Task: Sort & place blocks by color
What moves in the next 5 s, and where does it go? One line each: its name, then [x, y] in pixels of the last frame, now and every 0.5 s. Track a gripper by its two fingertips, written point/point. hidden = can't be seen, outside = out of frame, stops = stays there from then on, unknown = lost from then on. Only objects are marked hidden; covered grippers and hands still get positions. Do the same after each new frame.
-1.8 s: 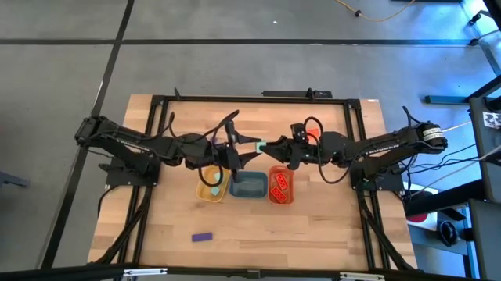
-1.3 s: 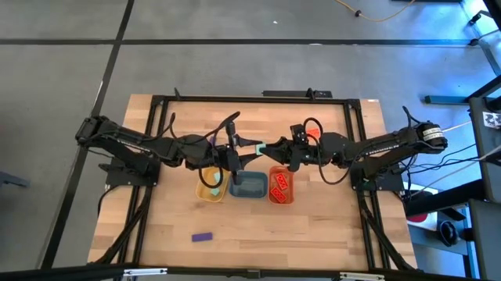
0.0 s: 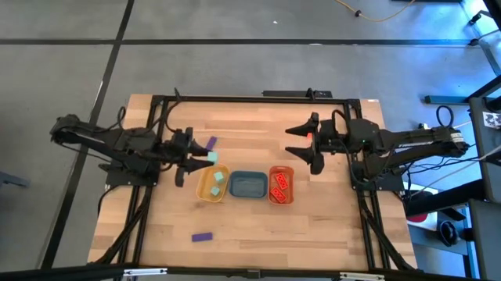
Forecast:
mint green cube: [212, 157] [211, 158] [210, 160] [206, 167] [205, 181] hidden hidden hidden [212, 174] stops
robot's left gripper: [215, 155]/[214, 162] [214, 157]/[213, 163] [214, 159]/[213, 166] [203, 165]/[203, 172] [210, 179]/[209, 186] [212, 174]/[211, 180] [213, 172]/[212, 180] [211, 160]/[212, 170] [219, 129]/[219, 140] stops
robot's right gripper: [286, 148]/[286, 132] [286, 149]/[286, 132] [286, 149]/[286, 132] [286, 149]/[286, 132] [285, 150]/[285, 133] [285, 150]/[285, 133] [285, 150]/[285, 133] [285, 150]/[285, 133] [285, 150]/[285, 133] [286, 129]/[289, 121] [315, 122]/[327, 128]

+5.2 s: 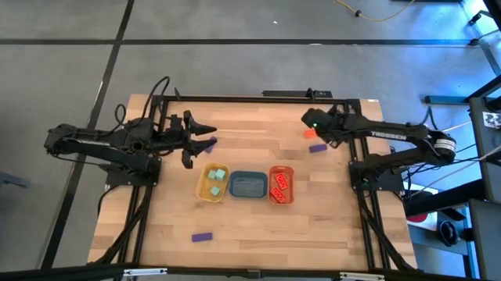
orange-red studded brick: [312, 133] [312, 133] [312, 133] [312, 133] [312, 134] [307, 131] [286, 135] [285, 166] [279, 174] [274, 180] hidden
robot's right gripper: [310, 123]/[319, 132] [309, 130]/[316, 140] [311, 126]/[316, 137] [310, 127]/[316, 138] [313, 131]/[317, 137] [306, 120]/[311, 124] [282, 135]/[284, 132] [286, 172]/[284, 164] [285, 175]/[283, 167] [279, 189]/[278, 182] [279, 194]/[280, 187]

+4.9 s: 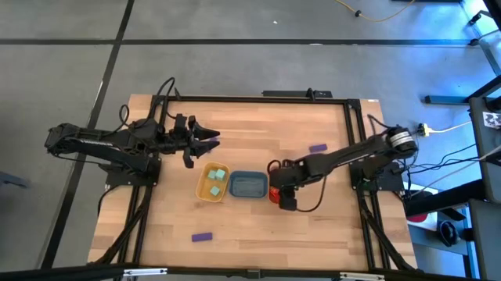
purple rectangular block: [211, 144] [211, 144] [211, 144] [211, 144] [211, 144] [211, 144] [211, 144] [211, 144] [211, 144] [214, 143] [227, 140]
robot's left gripper: [220, 134]/[220, 142] [220, 134]/[220, 142] [220, 134]/[220, 142] [220, 134]/[220, 142] [220, 133]/[220, 142] [220, 133]/[220, 142] [213, 126]/[219, 129] [206, 140]/[214, 144] [208, 145]/[216, 148] [211, 148]/[214, 150] [229, 135]/[231, 138]
robot's right gripper: [279, 194]/[280, 187] [278, 192]/[279, 183] [279, 196]/[279, 182] [296, 186]/[298, 170] [288, 159]/[287, 144] stops

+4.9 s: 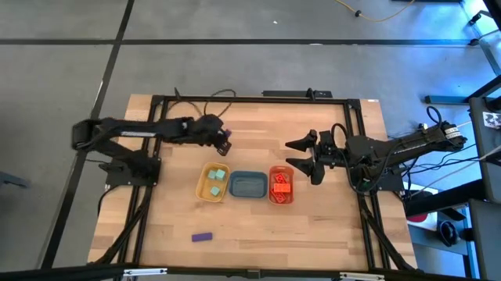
purple rectangular block: [225, 138] [239, 153] [242, 158] [248, 177] hidden hidden hidden [247, 189] stops
robot's left gripper: [224, 137]/[227, 140] [241, 151]/[242, 155] [243, 157]/[244, 162] [253, 174]/[253, 179] [251, 185]/[251, 190] [249, 186]/[249, 191] [249, 185]/[249, 192] [239, 178]/[240, 185] [227, 142]/[230, 150] [217, 152]/[216, 159] [217, 152]/[216, 159]

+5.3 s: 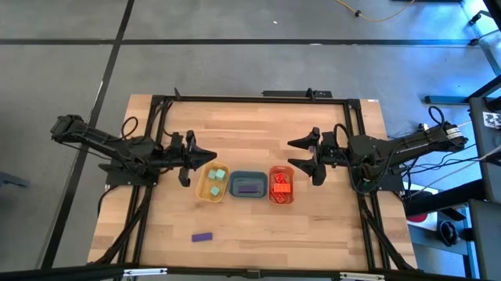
purple rectangular block: hidden hidden [318, 148] [318, 148] [318, 148] [319, 150] [322, 152] [316, 149] [298, 148] [286, 156] [273, 165]
robot's left gripper: [217, 155]/[217, 156] [216, 154]/[216, 154] [216, 153]/[216, 153] [216, 153]/[216, 153] [216, 154]/[216, 154] [216, 154]/[216, 154] [216, 155]/[216, 155] [216, 153]/[216, 153] [216, 146]/[216, 146] stops
robot's right gripper: [288, 160]/[288, 144] [288, 154]/[289, 141] [311, 140]/[325, 143] [316, 142]/[325, 153] [316, 142]/[323, 154] [317, 145]/[324, 156] [321, 151]/[324, 155] [317, 143]/[322, 144] [292, 151]/[293, 148] [288, 159]/[288, 153] [281, 164]/[281, 159]

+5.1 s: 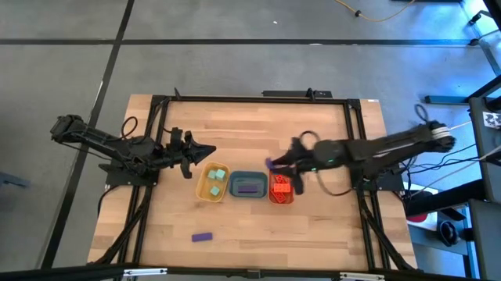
purple rectangular block: [271, 166] [248, 183] hidden hidden hidden hidden [249, 182] stops
robot's right gripper: [272, 169]/[272, 164] [247, 188]/[247, 182] [246, 186]/[246, 180] [248, 184]/[248, 178] [249, 187]/[249, 182] [248, 189]/[249, 178] [259, 186]/[258, 172] [276, 171]/[279, 160] [291, 155]/[290, 142] [288, 158]/[288, 158] [288, 158]/[288, 158]

